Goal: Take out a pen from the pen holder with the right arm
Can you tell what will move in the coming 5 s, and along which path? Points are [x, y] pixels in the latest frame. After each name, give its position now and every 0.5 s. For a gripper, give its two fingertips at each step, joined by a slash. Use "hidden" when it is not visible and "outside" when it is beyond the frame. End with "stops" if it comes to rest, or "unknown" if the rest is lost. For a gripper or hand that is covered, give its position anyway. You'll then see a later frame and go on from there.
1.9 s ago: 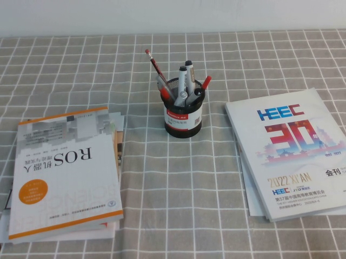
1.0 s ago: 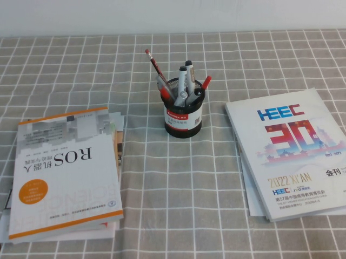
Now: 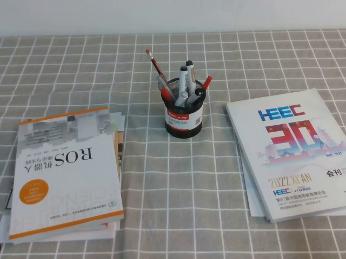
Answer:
red pencil with eraser: [168, 86] [168, 86] [168, 86] [168, 86] [168, 86] [168, 86] [168, 86] [168, 86] [169, 86] [170, 85] [165, 47]
robot's right gripper: outside outside [331, 147]/[331, 147] [235, 126]/[244, 122] [164, 80]/[186, 64] [129, 64]/[148, 51] [133, 51]/[151, 40] [141, 59]/[159, 49] [146, 56]/[156, 50] [151, 57]/[151, 56] [148, 9]/[148, 9]

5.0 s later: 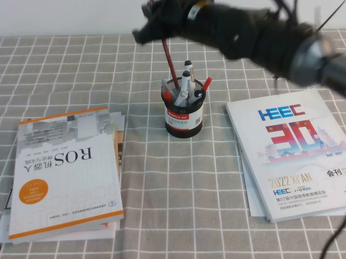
red pencil with eraser: [165, 47] [175, 30] [201, 111] [222, 177] [227, 184] stops
robot's right gripper: [148, 9]/[148, 9] outside [183, 113]/[184, 113] [209, 135]/[209, 135] [214, 147]/[214, 147] [208, 144]/[222, 144] [254, 108]/[255, 108] [331, 183]/[331, 183] outside outside outside

